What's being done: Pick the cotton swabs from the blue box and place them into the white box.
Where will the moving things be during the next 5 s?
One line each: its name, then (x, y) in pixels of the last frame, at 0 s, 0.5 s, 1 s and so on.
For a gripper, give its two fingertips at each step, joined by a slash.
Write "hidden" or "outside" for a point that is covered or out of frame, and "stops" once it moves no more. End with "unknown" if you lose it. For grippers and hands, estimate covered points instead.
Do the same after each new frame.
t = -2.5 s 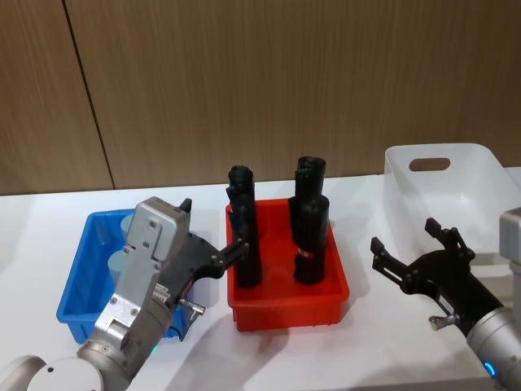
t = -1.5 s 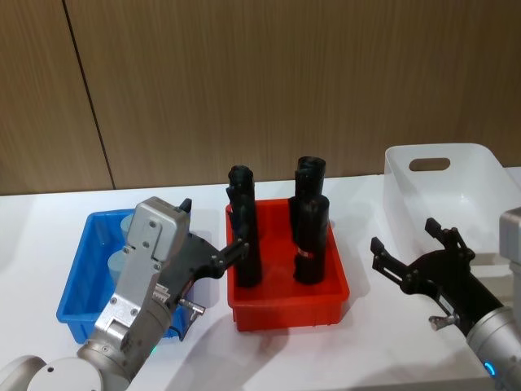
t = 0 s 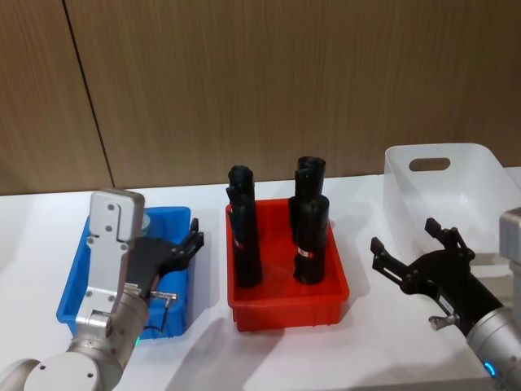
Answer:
cotton swab jar with light blue lid: hidden hidden (128, 278) (128, 278) (128, 278) (128, 278) (129, 277) (134, 265) (145, 234) (170, 211) (214, 201)
robot's left gripper: (136, 221)/(192, 229) (112, 236)/(165, 239) (99, 249)/(150, 249) (100, 250)/(149, 251) (102, 252)/(149, 254) (103, 261)/(149, 263) (110, 265)/(148, 267) (116, 257)/(146, 260) (124, 220)/(155, 226) (153, 195)/(184, 203) (200, 182)/(232, 193)

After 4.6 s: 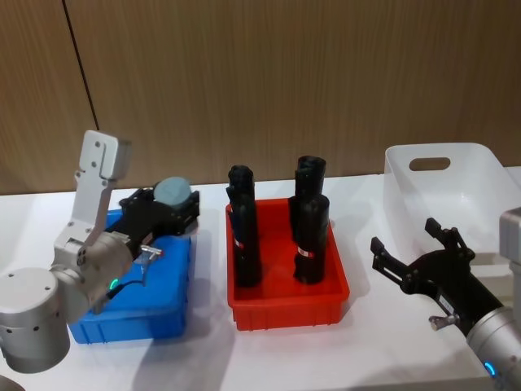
cotton swab jar with light blue lid: (177, 208) (223, 199) (274, 191) (306, 186) (317, 184) (321, 183) stops
robot's left gripper: (163, 191)/(195, 200) (208, 181)/(240, 192) (261, 169)/(292, 183) (294, 164)/(324, 179) (306, 162)/(336, 178) (310, 161)/(339, 177) stops
robot's right gripper: (374, 241)/(427, 222) (374, 241)/(427, 222) (374, 241)/(427, 222) (374, 241)/(427, 222) (374, 241)/(427, 222) (372, 235)/(424, 212) (357, 228)/(408, 200) (331, 236)/(378, 203) (318, 232)/(362, 198) (316, 221)/(360, 189) (311, 213)/(355, 181)

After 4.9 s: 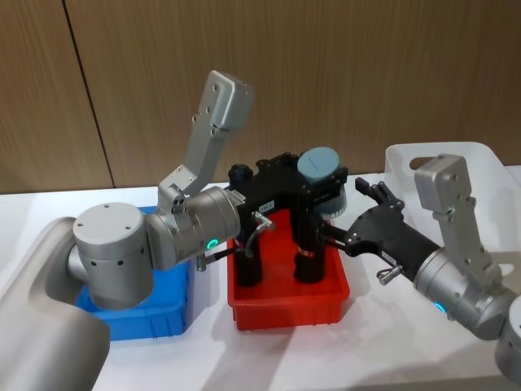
cotton swab jar with light blue lid: (322, 183) (322, 183) (322, 183) (322, 182) (319, 179) (321, 185) (324, 190) (346, 193) (398, 183) (439, 176) (462, 246)
robot's right gripper: (312, 214)/(355, 182) (307, 212)/(349, 180) (304, 212)/(341, 183) (307, 204)/(334, 183) (304, 201)/(332, 179) (302, 200)/(330, 178) (305, 208)/(333, 187) (329, 214)/(356, 196) (381, 199)/(410, 185) (426, 188)/(456, 178) (434, 198)/(476, 185)

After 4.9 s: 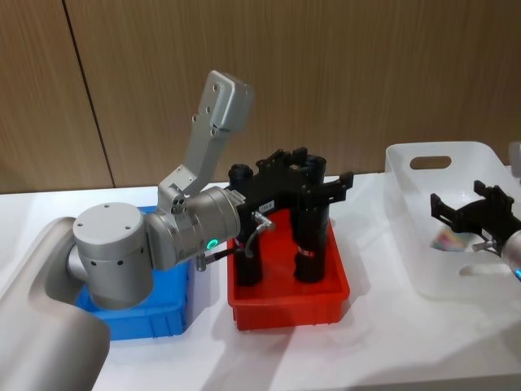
cotton swab jar with light blue lid: (457, 242) (478, 261) (478, 261) (478, 261) (478, 261) hidden hidden (478, 261) stops
robot's left gripper: (304, 157)/(347, 182) (304, 157)/(347, 182) (304, 157)/(347, 182) (304, 157)/(347, 182) (294, 162)/(338, 187) (251, 180)/(298, 206) (213, 197)/(263, 222) (188, 208)/(241, 232) stops
robot's right gripper: (434, 197)/(473, 184) (438, 199)/(484, 185) (442, 196)/(489, 183) (443, 195)/(490, 182) (438, 198)/(486, 184) (415, 212)/(464, 196) (392, 228)/(442, 210) (375, 240)/(427, 221) stops

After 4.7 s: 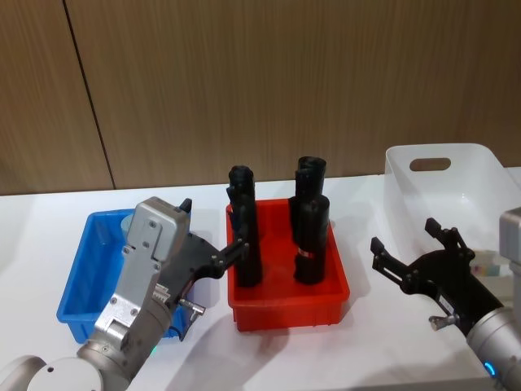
robot's right gripper: (374, 241)/(427, 222) (374, 241)/(427, 222) (374, 240)/(426, 221) (365, 246)/(412, 224) (359, 247)/(397, 223) (350, 236)/(382, 212) (333, 223)/(362, 201) (317, 219)/(344, 198) (307, 217)/(334, 197) (302, 214)/(329, 193) (295, 217)/(318, 196)

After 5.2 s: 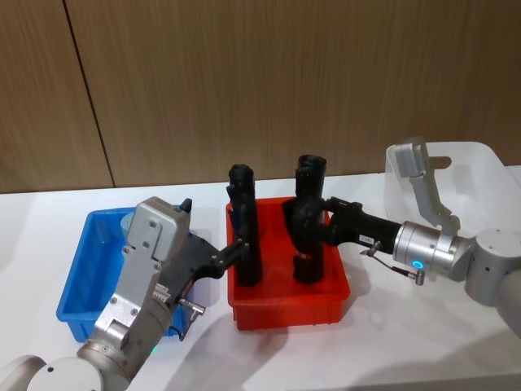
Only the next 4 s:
black garbage bag roll: (307, 240) (300, 242) (313, 220) (327, 198) (368, 176) (417, 157) (468, 163) (483, 197) (469, 204)
robot's right gripper: (293, 217)/(311, 200) (290, 213)/(302, 199) (296, 189)/(310, 176) (317, 167)/(333, 155) (359, 141)/(378, 132) (412, 118)/(435, 112) (465, 111)/(491, 108) (494, 120)/outside (503, 123)/outside

